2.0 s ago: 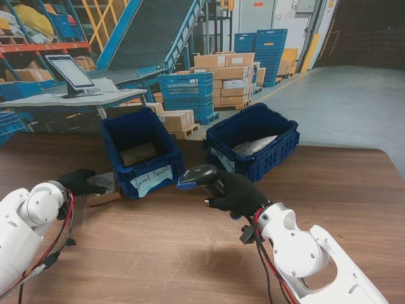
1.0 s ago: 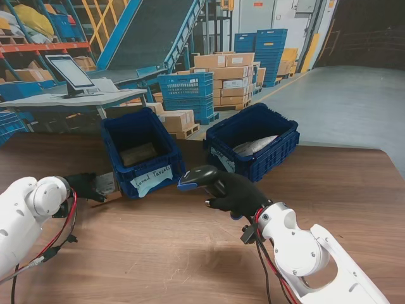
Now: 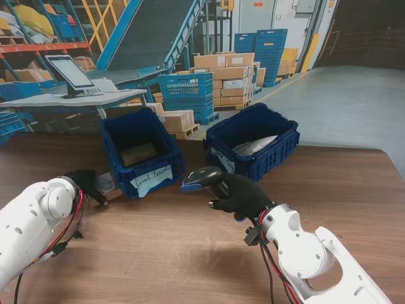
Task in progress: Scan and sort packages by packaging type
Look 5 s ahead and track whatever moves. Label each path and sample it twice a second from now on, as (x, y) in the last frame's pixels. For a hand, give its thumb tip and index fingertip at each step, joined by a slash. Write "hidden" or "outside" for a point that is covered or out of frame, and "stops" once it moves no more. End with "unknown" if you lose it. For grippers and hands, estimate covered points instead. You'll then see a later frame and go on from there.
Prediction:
small cardboard box with white label: (103, 189) (101, 192) (94, 193) (91, 190) (110, 188) (149, 190) (181, 202) (194, 207) stops
black and blue barcode scanner: (215, 189) (215, 188) (215, 187) (215, 183) (223, 183) (237, 186) (244, 186) (248, 188) (249, 189) stops
left robot hand: (106, 203)/(96, 172) (104, 206)/(91, 174) (96, 209)/(82, 175) (93, 210)/(78, 173) (111, 211)/(98, 169) (146, 216)/(138, 170) (176, 227)/(175, 180) (188, 231)/(191, 187) (187, 231)/(191, 188) (187, 229)/(192, 188) (190, 225)/(194, 188)
right robot hand: (210, 204)/(210, 189) (211, 204)/(211, 189) (210, 202)/(211, 187) (211, 199)/(212, 184) (218, 198)/(220, 184) (231, 201)/(234, 186) (239, 200)/(241, 187) (242, 202)/(245, 188) (243, 203)/(246, 190) stops

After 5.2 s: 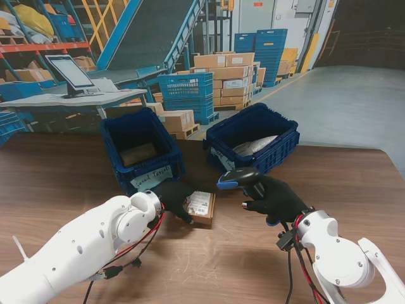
black and blue barcode scanner: (250, 191) (250, 191) (246, 186) (238, 193) (230, 201) (223, 208) (223, 211) (223, 211) (228, 207) (238, 199) (246, 195)
left robot hand: (192, 222)/(195, 189) (194, 220)/(199, 194) (192, 206)/(190, 179) (188, 205)/(186, 178) (184, 203)/(182, 177) (181, 202)/(178, 175) (181, 205)/(177, 178) (181, 207)/(178, 179) (183, 209)/(180, 182) (188, 213)/(186, 185) (192, 220)/(192, 189)
right robot hand: (244, 205)/(246, 191) (244, 205)/(246, 191) (240, 201)/(242, 187) (234, 208)/(234, 195) (228, 216)/(226, 202) (222, 222)/(218, 210) (222, 225)/(217, 213) (222, 226)/(217, 213) (226, 222)/(222, 208) (234, 214)/(232, 199) (241, 209)/(242, 196)

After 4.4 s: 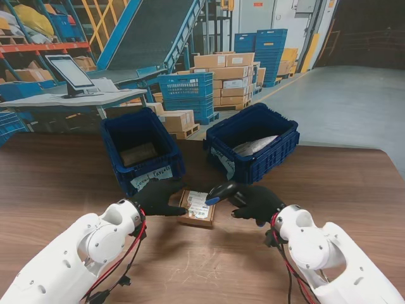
small cardboard box with white label: (197, 208) (197, 208) (198, 208) (201, 210) (203, 209) (203, 209) (203, 208) (203, 209) (202, 213) (199, 218) (198, 214)
black and blue barcode scanner: (236, 200) (244, 196) (253, 193) (254, 195) (255, 197) (253, 197) stops
left robot hand: (187, 212)/(184, 184) (191, 218)/(191, 188) (195, 225)/(198, 192) (201, 227)/(204, 194) (204, 225)/(206, 193) (205, 225)/(208, 192) (202, 223)/(207, 191) (202, 227)/(208, 191) (201, 231)/(206, 194) (199, 237)/(203, 196) (198, 234)/(200, 192)
right robot hand: (232, 215)/(230, 200) (240, 210)/(240, 197) (247, 206)/(249, 193) (248, 209)/(250, 196) (249, 211)/(251, 198) (247, 211)/(249, 198) stops

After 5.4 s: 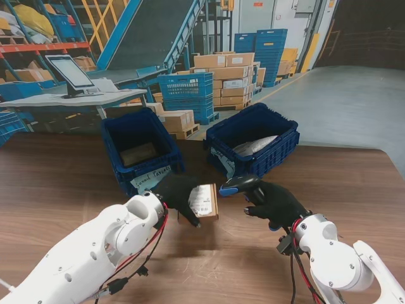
small cardboard box with white label: (198, 203) (188, 172) (174, 157) (159, 142) (146, 131) (145, 135) (139, 138) (135, 137) (135, 136) (135, 136) (135, 142)
black and blue barcode scanner: (251, 196) (251, 196) (249, 194) (246, 192) (245, 191) (249, 193) (251, 194) (251, 194) (253, 194) stops
left robot hand: (199, 225)/(198, 182) (190, 195)/(180, 151) (179, 175)/(168, 136) (168, 155)/(156, 121) (158, 139)/(146, 110) (156, 142)/(144, 115) (151, 142)/(138, 119) (147, 139)/(133, 120) (147, 135)/(133, 119) (146, 128)/(134, 116) (146, 120)/(134, 111)
right robot hand: (245, 211)/(247, 198) (246, 210)/(247, 197) (243, 208)/(245, 195) (240, 206)/(242, 193) (238, 204)/(241, 192) (243, 207)/(246, 194) (245, 207)/(248, 195) (245, 207)/(248, 195) (246, 208)/(249, 195) stops

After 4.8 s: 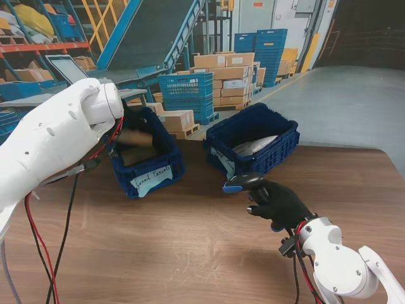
small cardboard box with white label: (134, 136) (137, 152) (139, 158) stops
black and blue barcode scanner: (254, 196) (253, 196) (254, 193) (253, 188) (257, 184) (266, 188) (279, 203) (281, 204) (283, 205) stops
left robot hand: (145, 123)/(134, 114) (149, 115)/(134, 105) (147, 114)/(137, 106) (143, 132)/(132, 122) (147, 155)/(140, 140) (155, 172)/(145, 154) (159, 175)/(147, 160) (160, 177)/(151, 159) (162, 180)/(158, 162) (164, 183)/(164, 165) (166, 184)/(166, 167)
right robot hand: (248, 210)/(251, 197) (247, 209)/(250, 197) (248, 206)/(250, 194) (247, 201)/(250, 188) (251, 197)/(254, 185) (259, 201)/(261, 189) (273, 215)/(275, 204) (274, 215)/(276, 205) (278, 216)/(278, 204) stops

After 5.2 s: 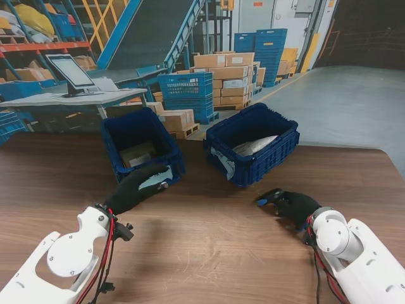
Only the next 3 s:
left robot hand: (166, 185)/(167, 168) (167, 186)/(168, 168) (168, 187)/(170, 169) (169, 189)/(170, 172) (171, 191)/(172, 174) (167, 193)/(170, 177) (161, 194)/(165, 180)
right robot hand: (277, 213)/(277, 201) (278, 205)/(279, 194) (285, 197)/(292, 187) (278, 185)/(285, 173) (252, 191)/(257, 174) (230, 205)/(234, 184) (227, 209)/(230, 188)

